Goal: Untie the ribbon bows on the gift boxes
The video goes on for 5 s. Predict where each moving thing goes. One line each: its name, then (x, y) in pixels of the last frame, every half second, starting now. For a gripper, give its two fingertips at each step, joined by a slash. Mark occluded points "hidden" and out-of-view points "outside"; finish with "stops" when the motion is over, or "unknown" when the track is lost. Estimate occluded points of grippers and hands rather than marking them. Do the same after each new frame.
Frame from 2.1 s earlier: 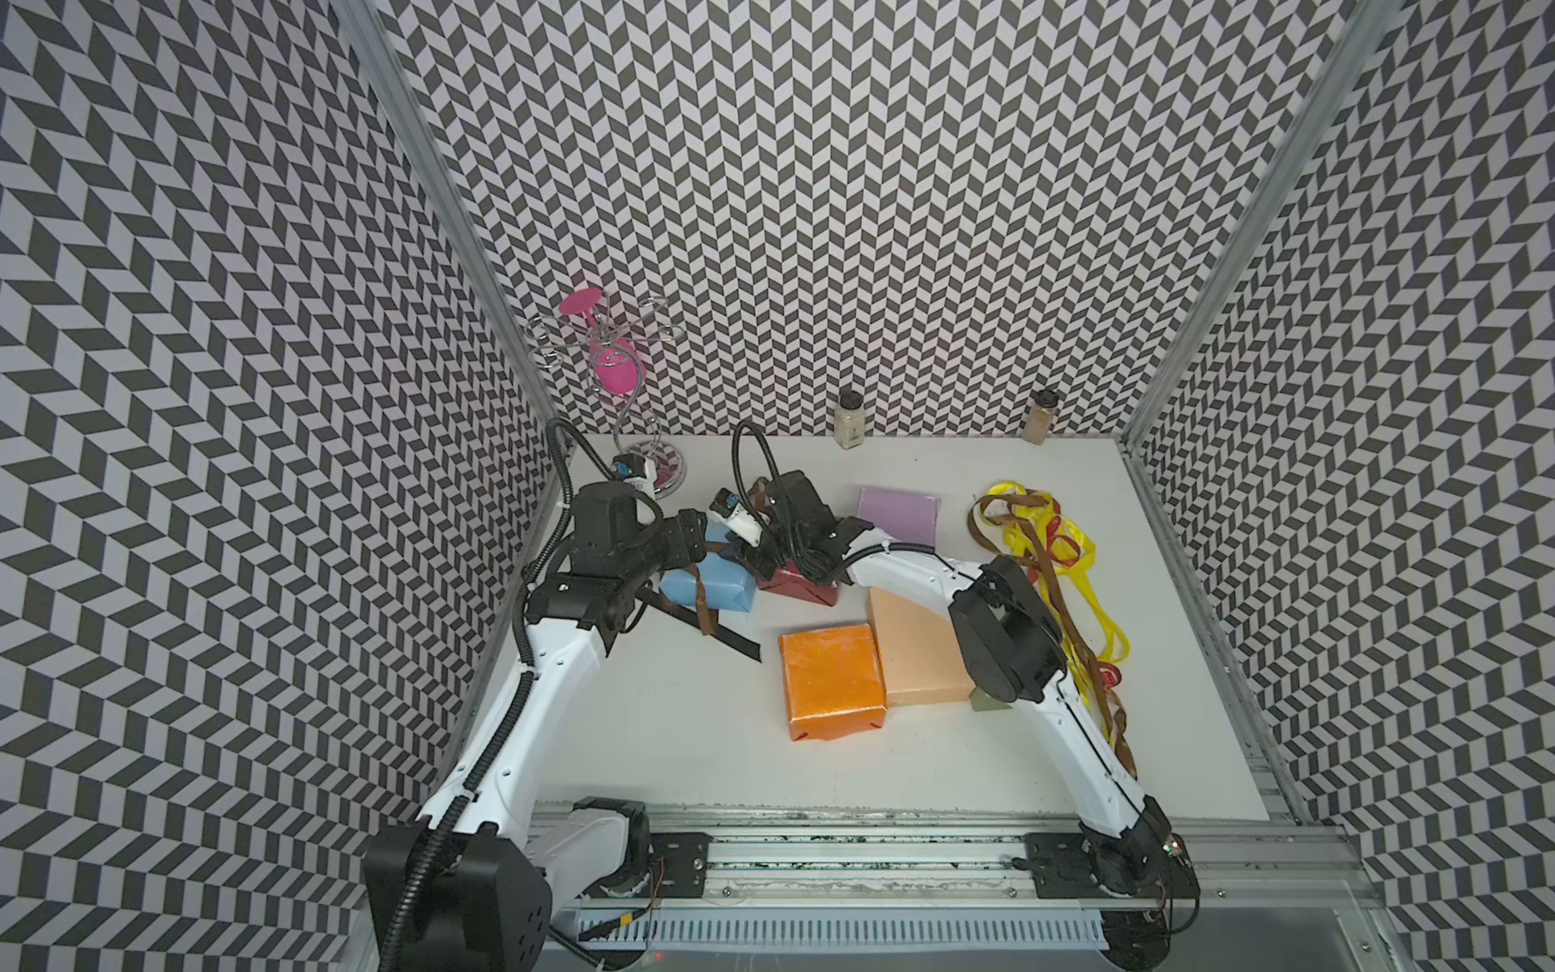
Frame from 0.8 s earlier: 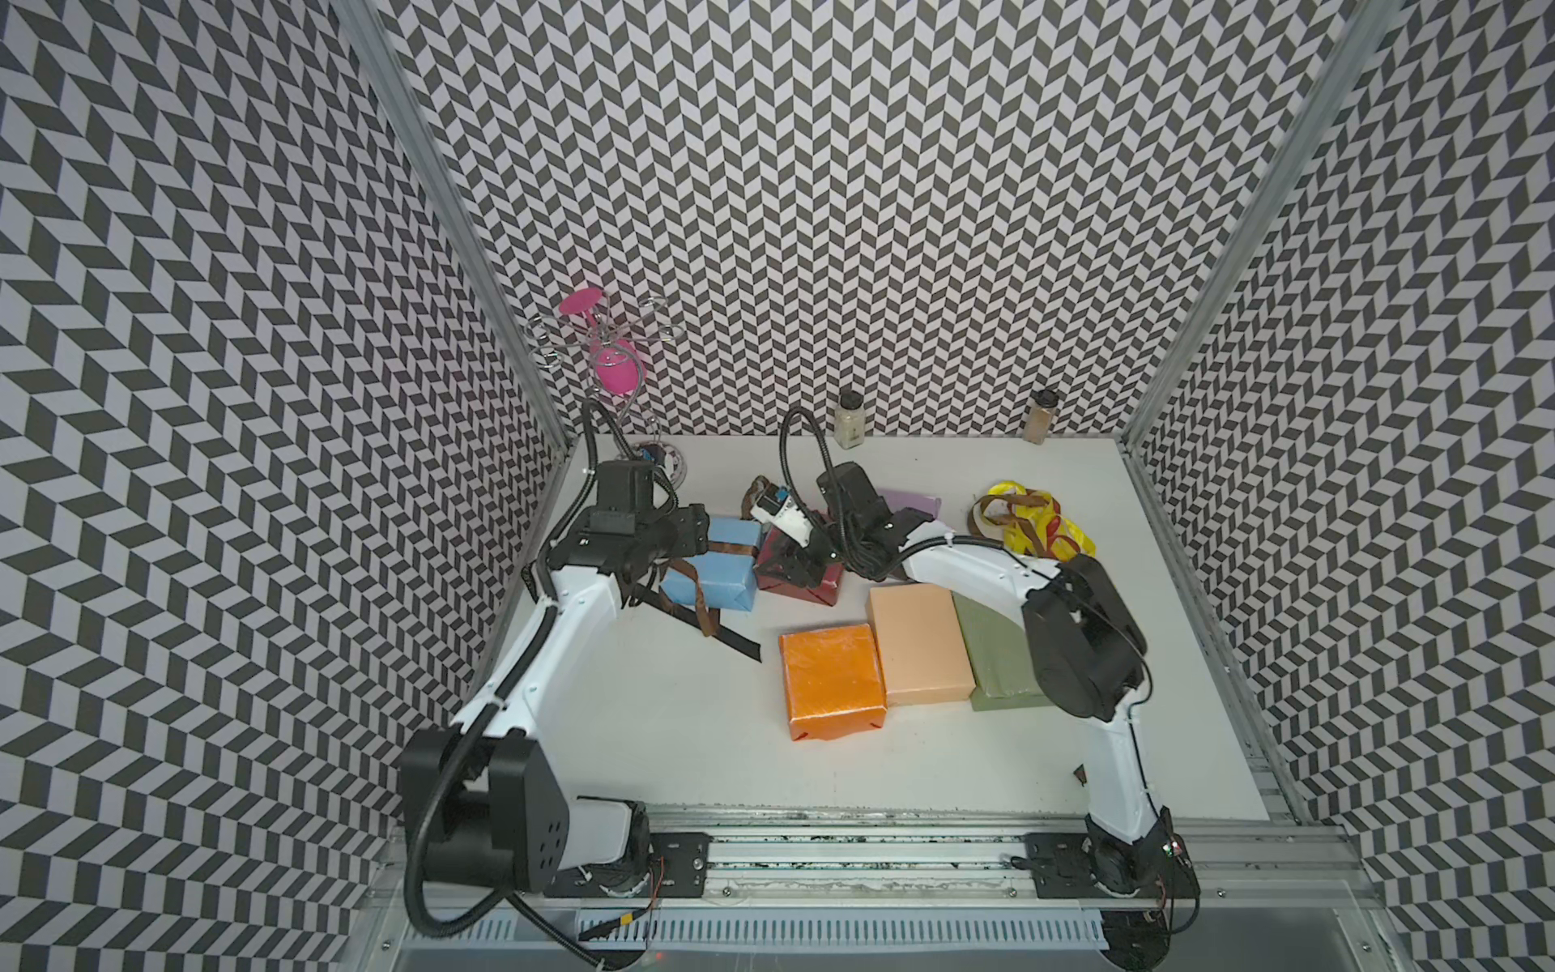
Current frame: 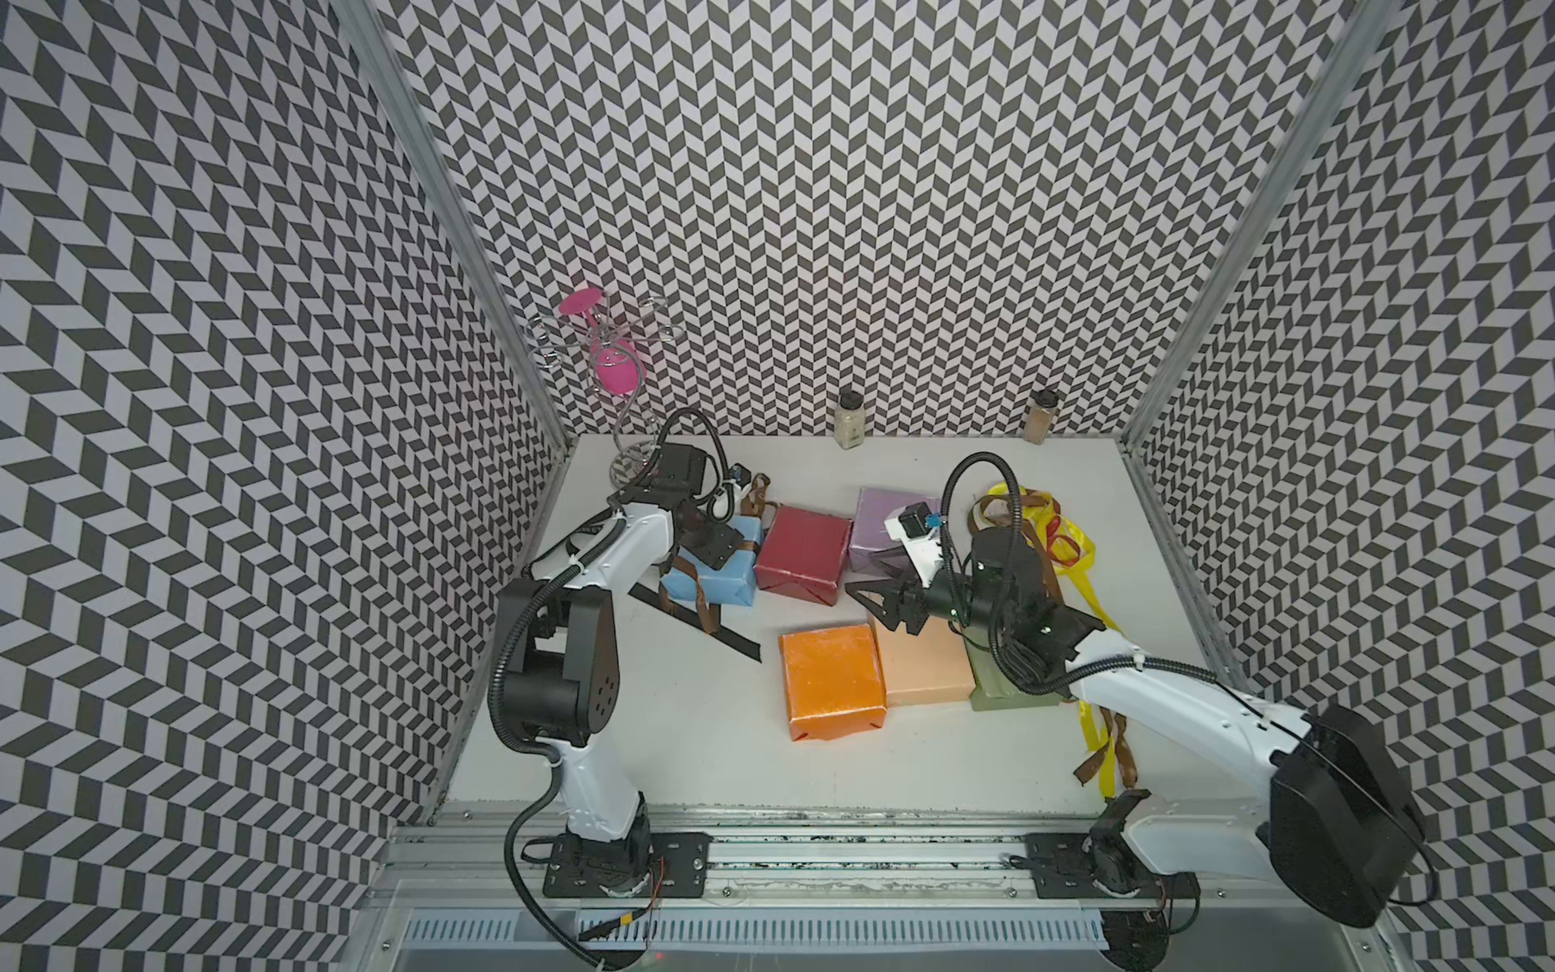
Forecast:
left gripper: (731, 559)/(743, 542) (731, 549)/(743, 532) (725, 544)/(737, 525) (719, 540)/(731, 521) (718, 543)/(730, 525) (719, 544)/(731, 525) (720, 537)/(732, 517) (714, 538)/(726, 517) (713, 544)/(724, 520) (720, 518)/(726, 498) (729, 517)/(734, 501)
right gripper: (848, 593)/(853, 581) (855, 590)/(872, 561) (857, 593)/(875, 561) (858, 596)/(877, 562) (858, 597)/(877, 563) (858, 598)/(877, 564) (857, 601)/(877, 567) (854, 607)/(874, 573) (844, 609)/(864, 580) (823, 594)/(832, 577) (817, 596)/(824, 586)

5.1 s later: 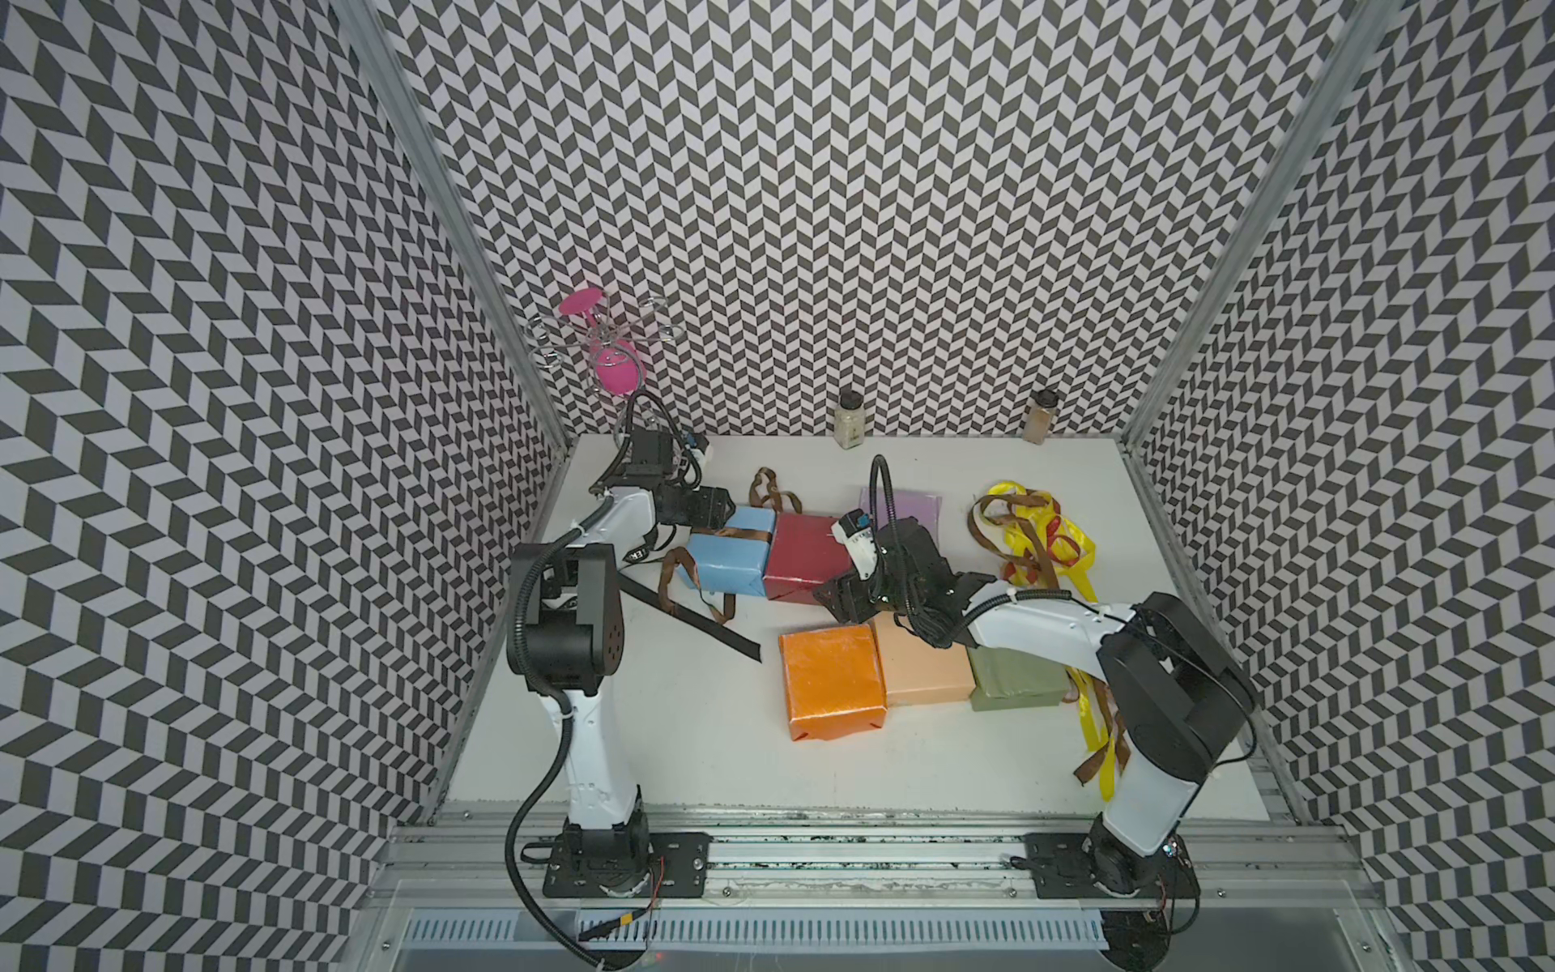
brown ribbon: (731, 539) (745, 549) (758, 559) (765, 563) stops
blue gift box: (731, 552) (750, 564) (769, 576) (773, 578) stops
dark red gift box: (809, 559) (830, 563) (851, 568) stops
purple gift box: (897, 530) (910, 529) (923, 528) (929, 526) stops
left gripper: (731, 518)/(736, 503) (746, 535)/(752, 520) (760, 553)/(767, 536) (753, 577)/(758, 554) (744, 599)/(746, 570) (746, 607)/(748, 577) (746, 612)/(748, 583) (746, 612)/(748, 583) (745, 623)/(748, 594) stops
right gripper: (816, 598)/(824, 588) (861, 575)/(865, 560) (905, 551)/(905, 533) (859, 563)/(863, 548) (799, 577)/(806, 567) (775, 570)/(782, 560) (762, 565)/(770, 555) (761, 573)/(768, 561) stops

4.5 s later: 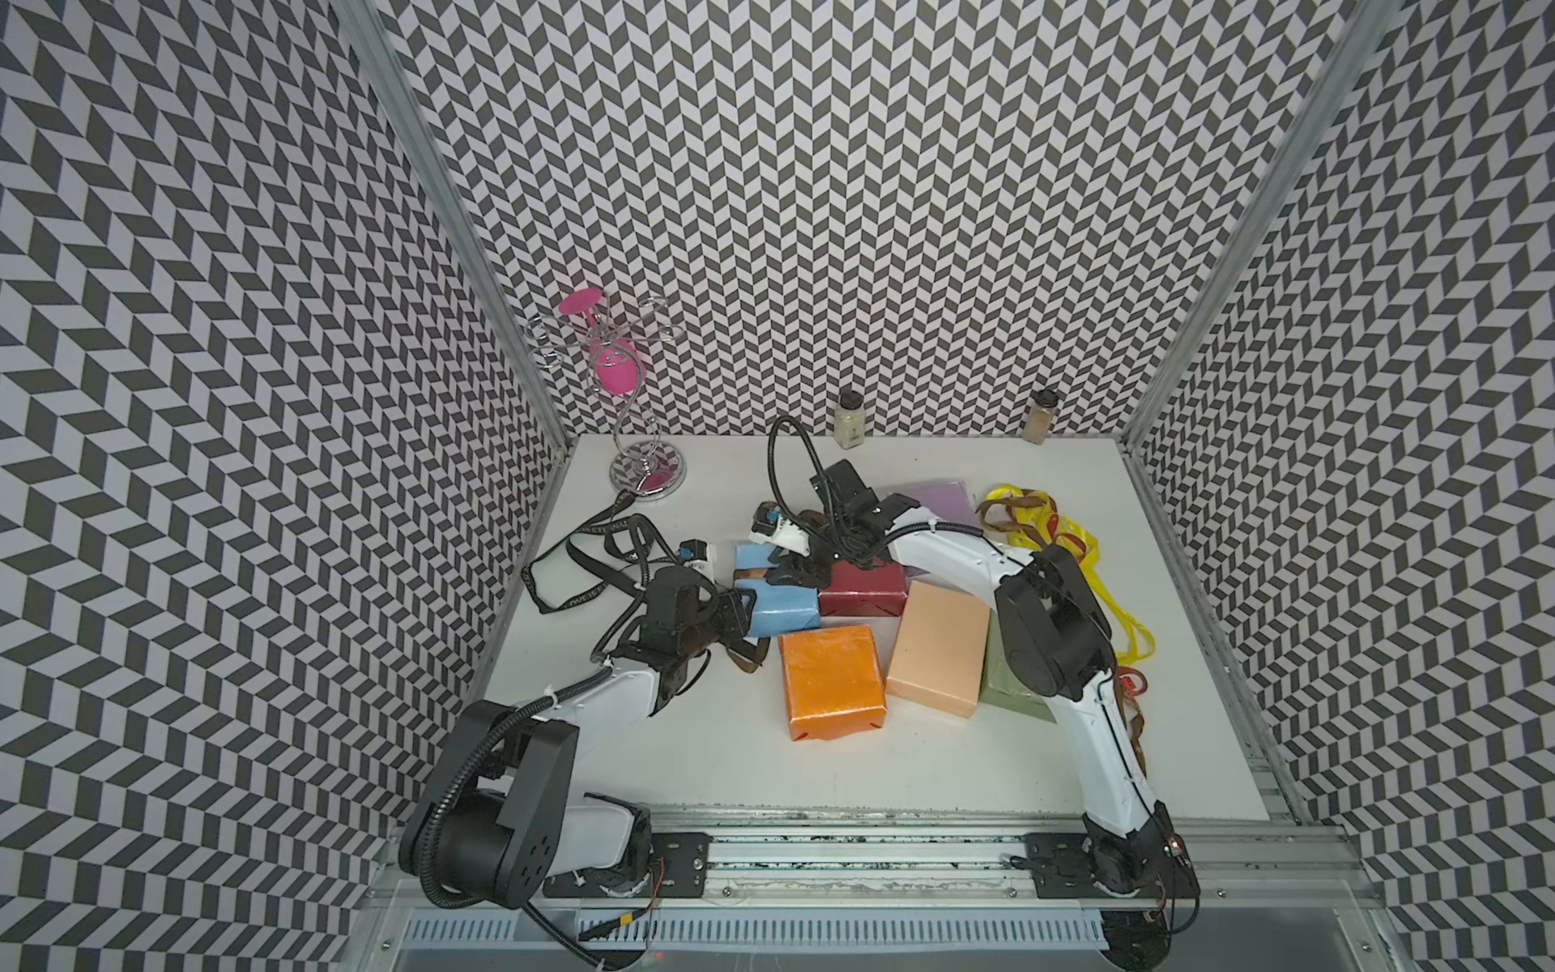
brown ribbon: (765, 573) (765, 573) (765, 573) (767, 572) (767, 572) (766, 574) (764, 577) (765, 571) (771, 554) (778, 534) (793, 507)
right gripper: (765, 578)/(773, 564) (765, 580)/(771, 567) (765, 581)/(770, 571) (774, 573)/(779, 557) (775, 569)/(780, 551) (764, 570)/(769, 556) (753, 571)/(758, 561) (752, 559)/(756, 552) (766, 529)/(769, 522) (782, 494)/(785, 486) (805, 434)/(808, 427)

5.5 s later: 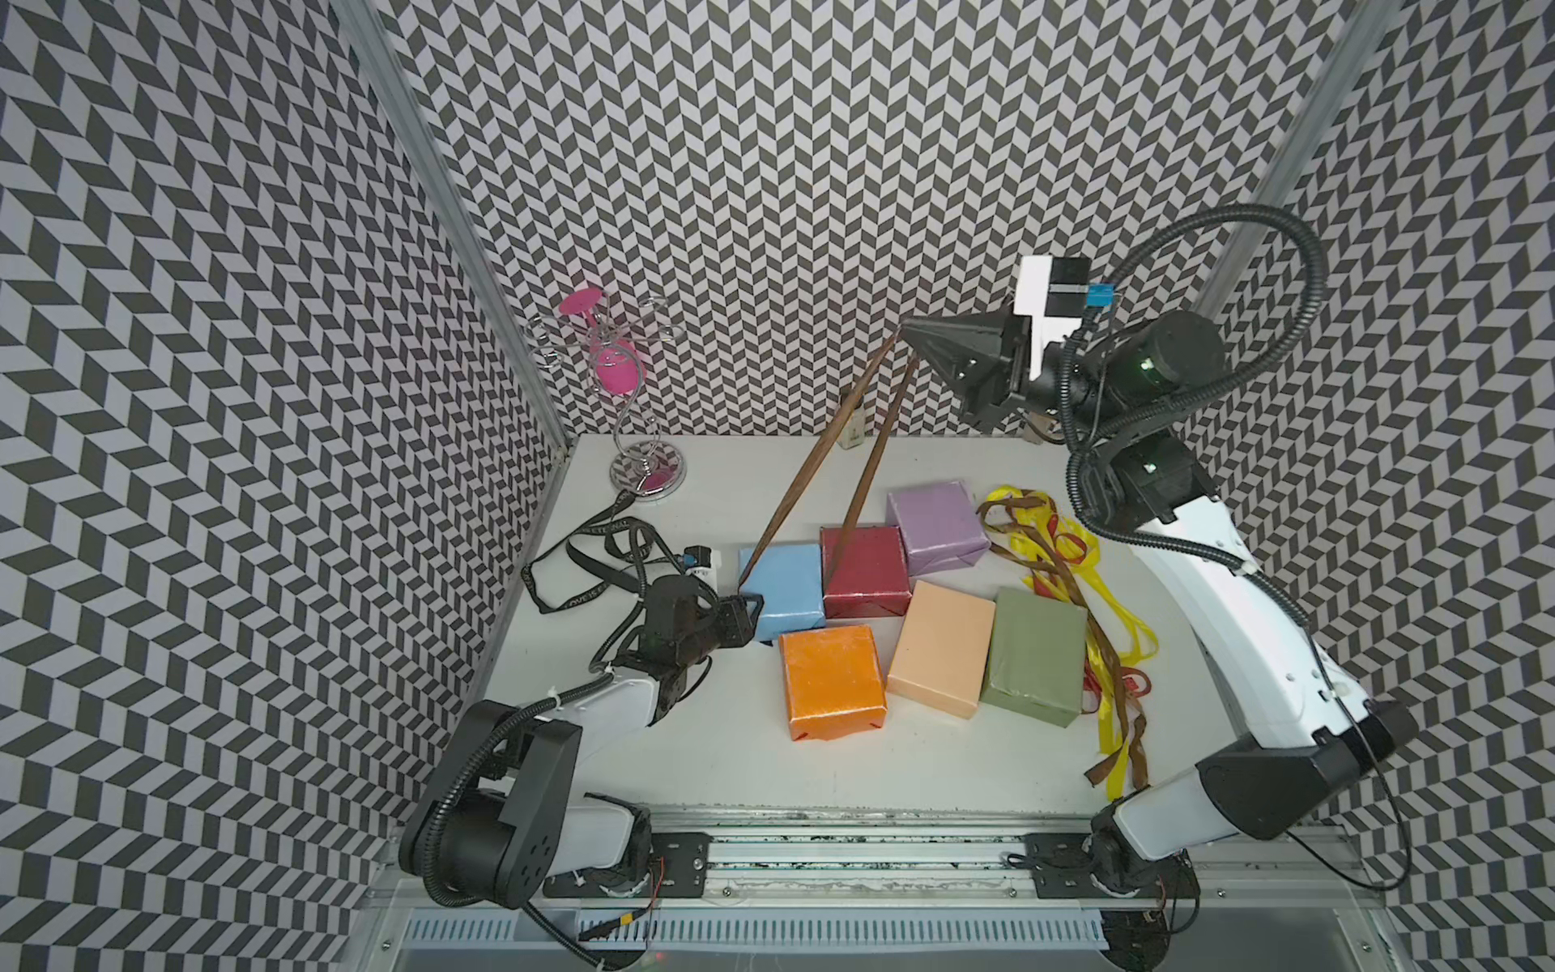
brown ribbon: (843, 447) (962, 428) (1089, 434) (1167, 479) (1132, 532) (1103, 572) (1083, 593) (1068, 612) (1061, 630) (1057, 652) (1055, 656)
left gripper: (756, 629)/(763, 600) (756, 628)/(763, 599) (756, 627)/(763, 598) (756, 627)/(763, 598) (756, 627)/(763, 598) (756, 627)/(763, 598) (757, 627)/(765, 598) (764, 633)/(772, 602) (778, 643)/(788, 608) (780, 624)/(795, 583) (780, 622)/(797, 578)
right gripper: (899, 330)/(901, 318) (1084, 272)/(1097, 260) (1299, 224)/(1323, 211) (1431, 204)/(1460, 192) (1320, 219)/(1343, 206) (1226, 274)/(1242, 257) (1155, 388)/(1166, 365) (1092, 465)/(1100, 438) (1044, 495)/(1053, 469) (1024, 593)/(1031, 567) (1031, 625)/(1038, 604)

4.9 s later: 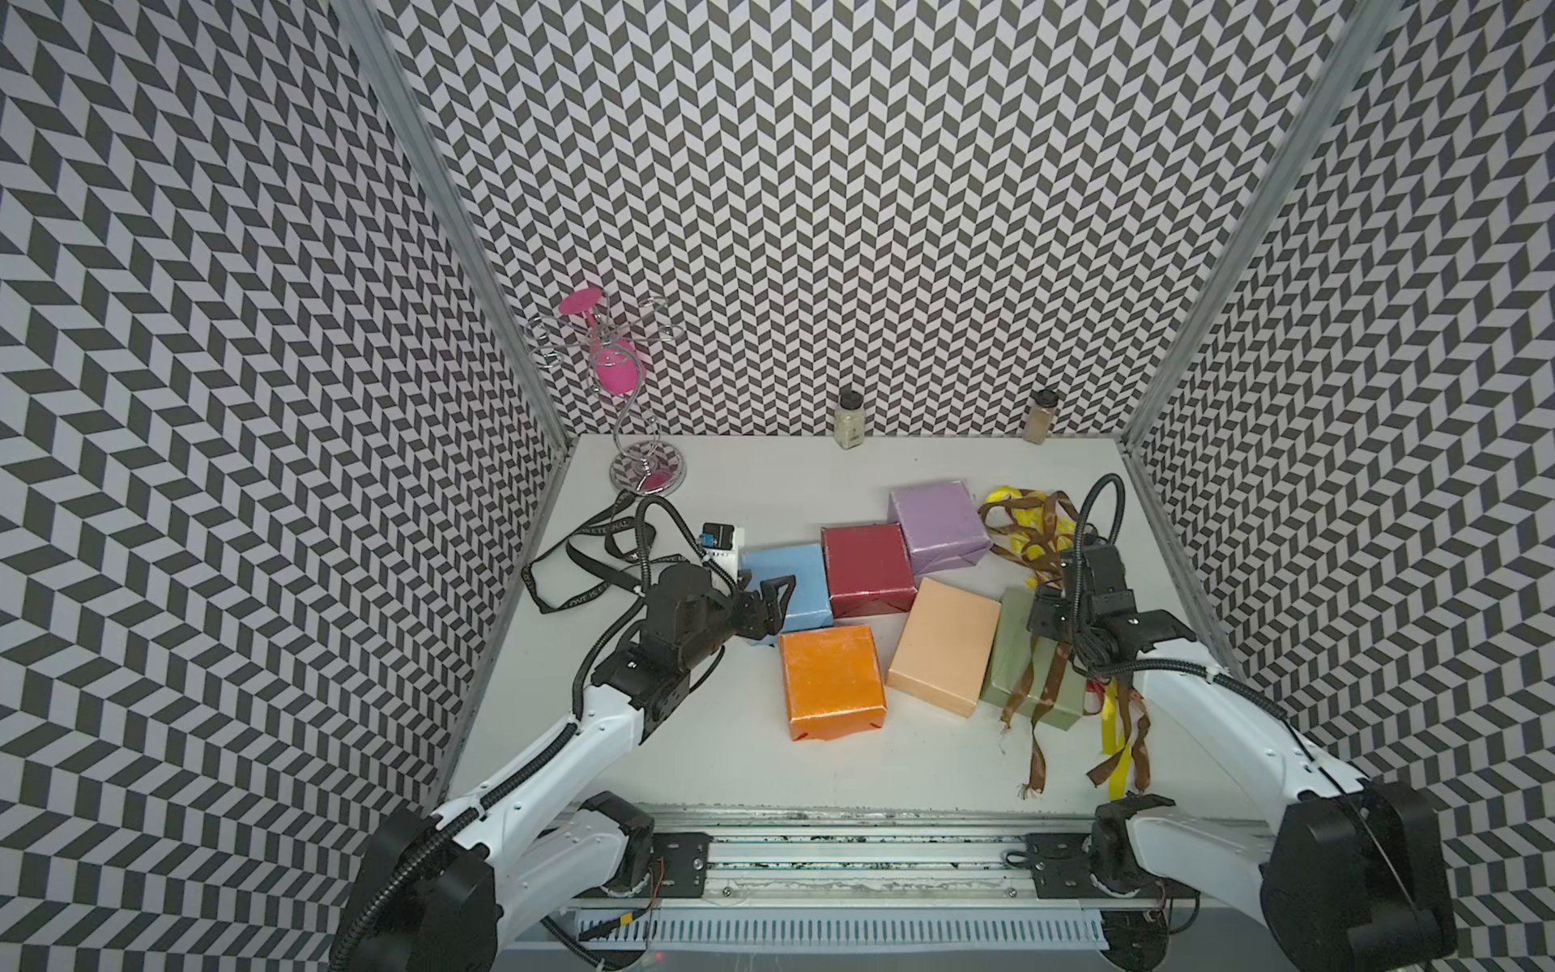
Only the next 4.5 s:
brown ribbon: (1054, 656) (1057, 656) (1088, 646) (1109, 637) stops
left gripper: (780, 622)/(797, 578) (782, 622)/(799, 578) (782, 622)/(799, 580) (784, 623)/(800, 581) (786, 624)/(801, 583) (744, 615)/(748, 575) (715, 609)/(714, 568) (704, 607)/(701, 564) (694, 605)/(689, 559) (692, 605)/(688, 559)
right gripper: (1030, 625)/(1037, 603) (1034, 631)/(1040, 615) (1080, 596)/(1086, 580) (1096, 565)/(1105, 543) (1070, 546)/(1082, 513) (1034, 578)/(1037, 540) (1020, 600)/(1019, 560) stops

